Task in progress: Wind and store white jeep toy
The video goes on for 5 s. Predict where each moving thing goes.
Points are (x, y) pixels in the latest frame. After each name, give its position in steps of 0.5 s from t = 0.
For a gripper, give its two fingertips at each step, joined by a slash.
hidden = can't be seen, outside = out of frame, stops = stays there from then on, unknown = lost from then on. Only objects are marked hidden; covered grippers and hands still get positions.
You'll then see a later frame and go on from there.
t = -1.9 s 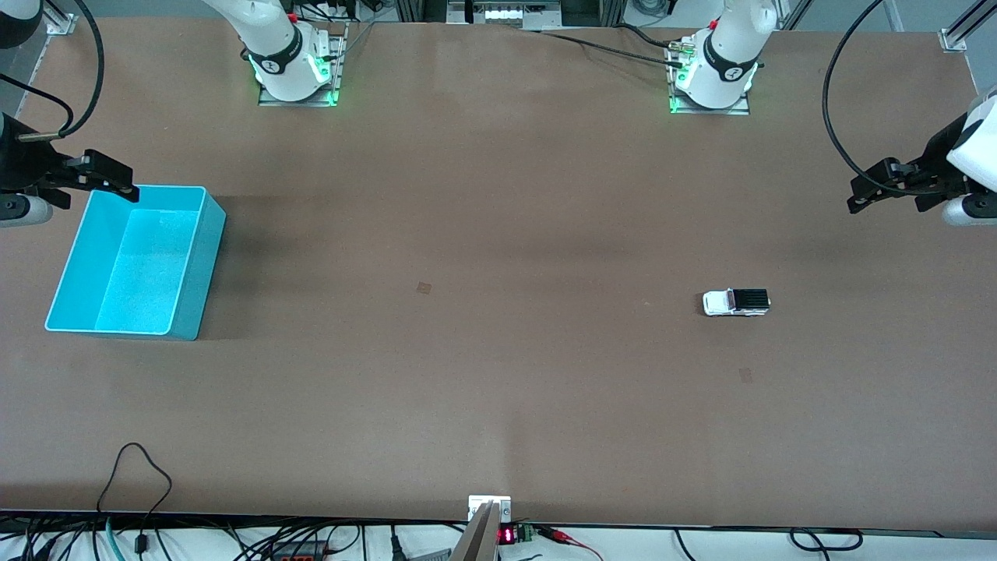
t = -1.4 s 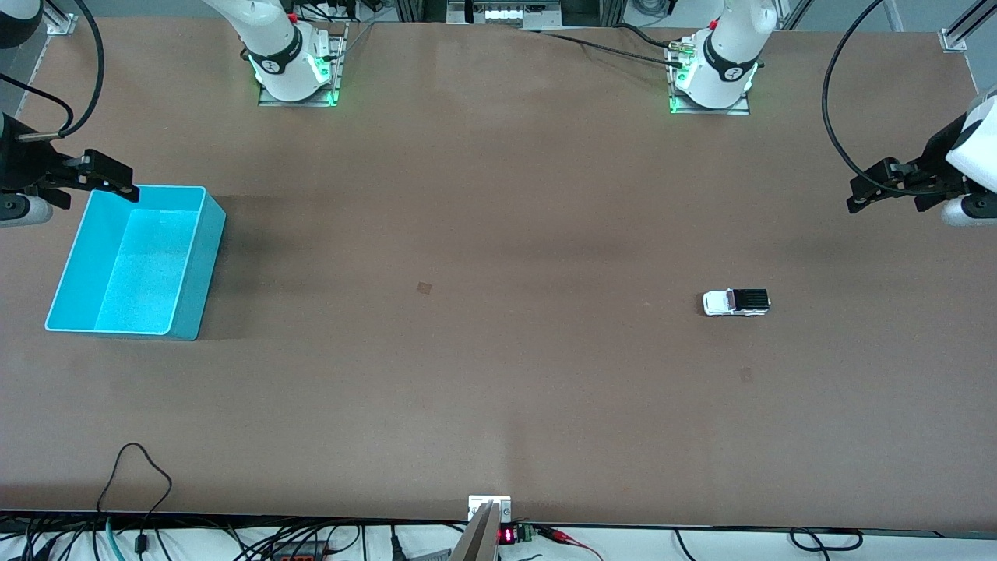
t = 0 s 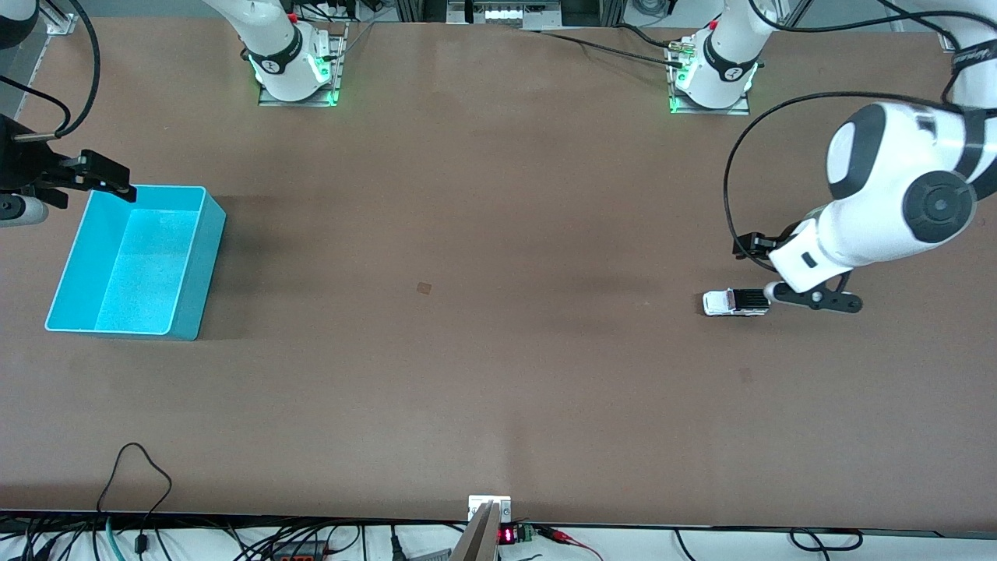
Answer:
robot's left gripper: (737, 254)/(786, 263) (734, 245)/(770, 273) (744, 252)/(760, 294) (744, 272)/(752, 314) (742, 276)/(748, 317) (738, 276)/(745, 316) (737, 278)/(744, 318) (735, 276)/(742, 315) (735, 276)/(742, 315) (734, 280)/(741, 316) (734, 288)/(738, 311)

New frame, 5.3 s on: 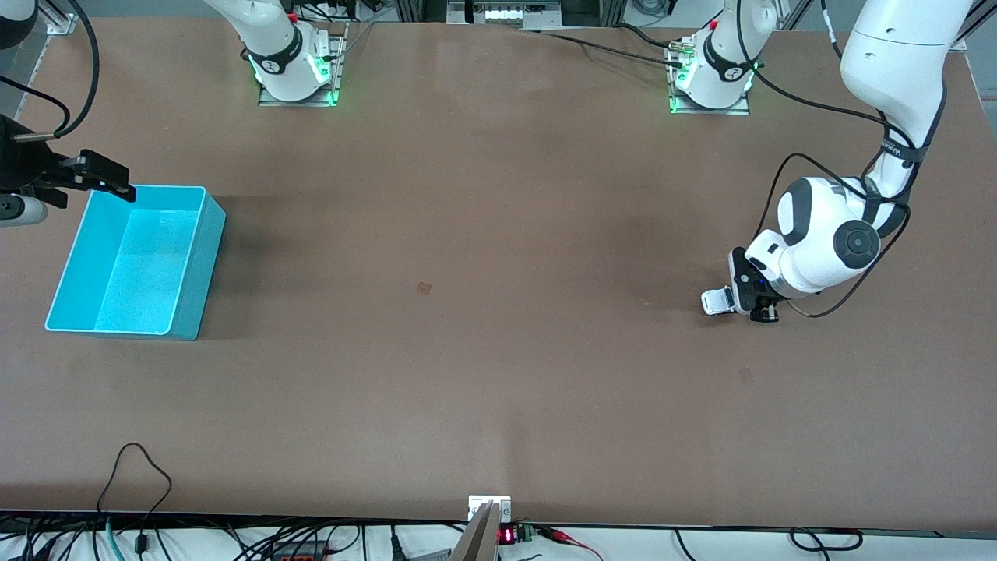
white jeep toy: (735, 301) (736, 300) (736, 300) (737, 299) (739, 299) (741, 299) (746, 299) (757, 300) (775, 300) (793, 299) (805, 298)
robot's left gripper: (734, 288)/(738, 311) (737, 289)/(739, 312) (737, 290)/(740, 312) (738, 290)/(739, 312) (740, 290)/(741, 312) (740, 290)/(741, 312) (744, 290)/(746, 312) (755, 290)/(758, 312) (776, 290)/(779, 312) (793, 289)/(796, 311) (805, 288)/(808, 311)

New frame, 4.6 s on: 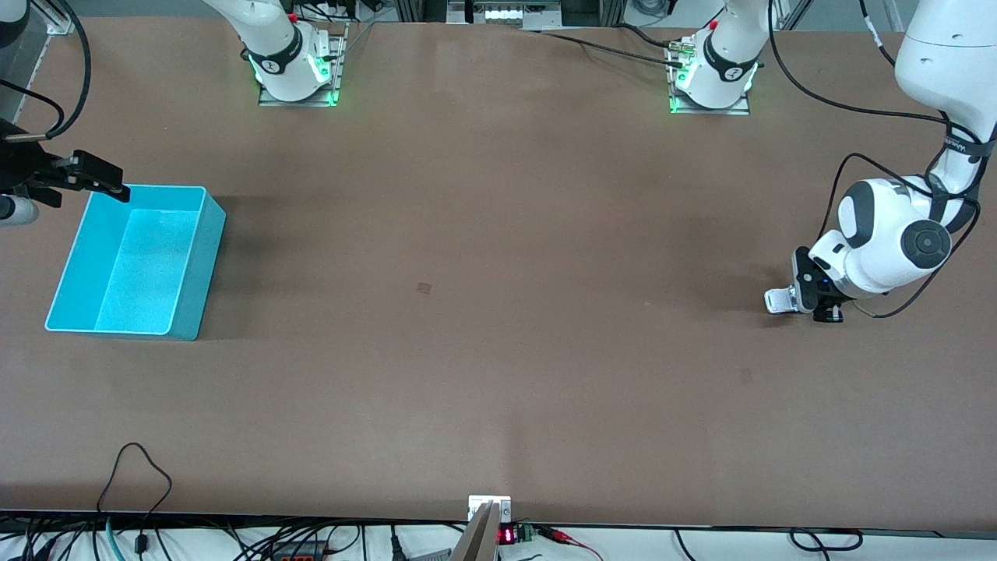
white jeep toy: (798, 299) (807, 298) (816, 298) (813, 298) (796, 299) (738, 302) (657, 307) (562, 313) (463, 318) (393, 321) (339, 325)
robot's left gripper: (796, 289)/(800, 311) (807, 288)/(811, 310) (812, 288)/(816, 310) (821, 287)/(824, 310) (819, 277)/(822, 317) (826, 270)/(827, 313) (793, 269)/(790, 312) (765, 268)/(771, 312) (760, 275)/(786, 317) (772, 291)/(816, 323) (801, 298)/(852, 316)

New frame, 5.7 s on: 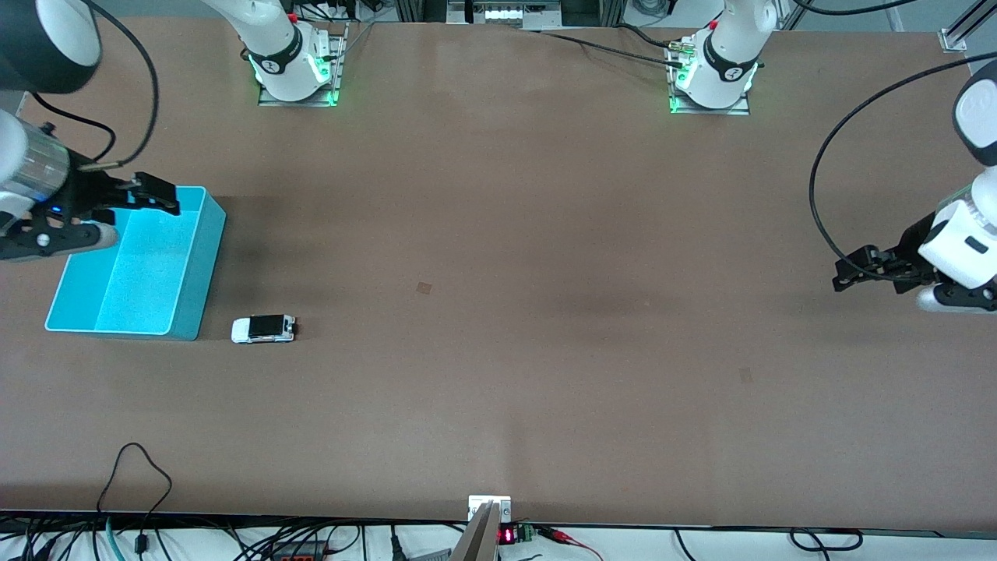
white jeep toy: (263, 329) (263, 329) (263, 329) (263, 329) (263, 329) (263, 329) (263, 329) (253, 325) (213, 296) (148, 247) (118, 226)
robot's left gripper: (836, 285)/(890, 288) (862, 255)/(921, 256) (865, 247)/(923, 245) (860, 247)/(917, 245) (870, 231)/(929, 229) (864, 223)/(922, 221) stops
robot's right gripper: (113, 218)/(172, 209) (163, 253)/(212, 228) (199, 290)/(229, 249) (227, 320)/(244, 277) (253, 336)/(260, 294) (257, 341)/(264, 300) (268, 344)/(273, 309) (265, 341)/(269, 318) (204, 316)/(220, 292) (140, 259)/(166, 243) (103, 239)/(130, 234)

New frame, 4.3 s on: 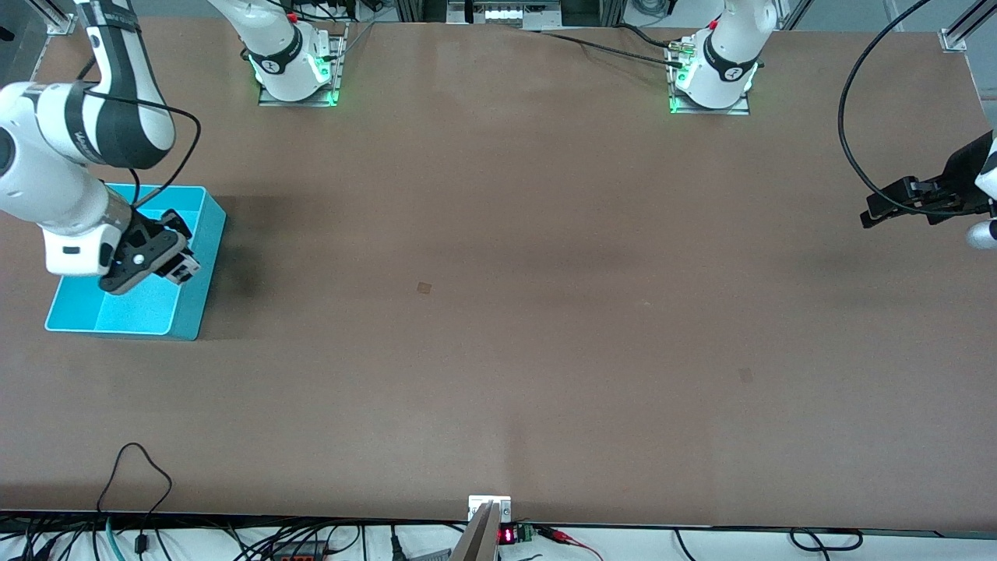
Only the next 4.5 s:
white jeep toy: (170, 259) (110, 225) (135, 230) (154, 234) (163, 234) stops
robot's right gripper: (162, 273)/(186, 254) (98, 239)/(126, 231) (137, 243)/(162, 243) (141, 244)/(165, 244) (148, 243)/(172, 243) (138, 243)/(174, 244) (86, 246)/(133, 247) (55, 223)/(109, 219) (63, 194)/(120, 190) (53, 176)/(113, 173)

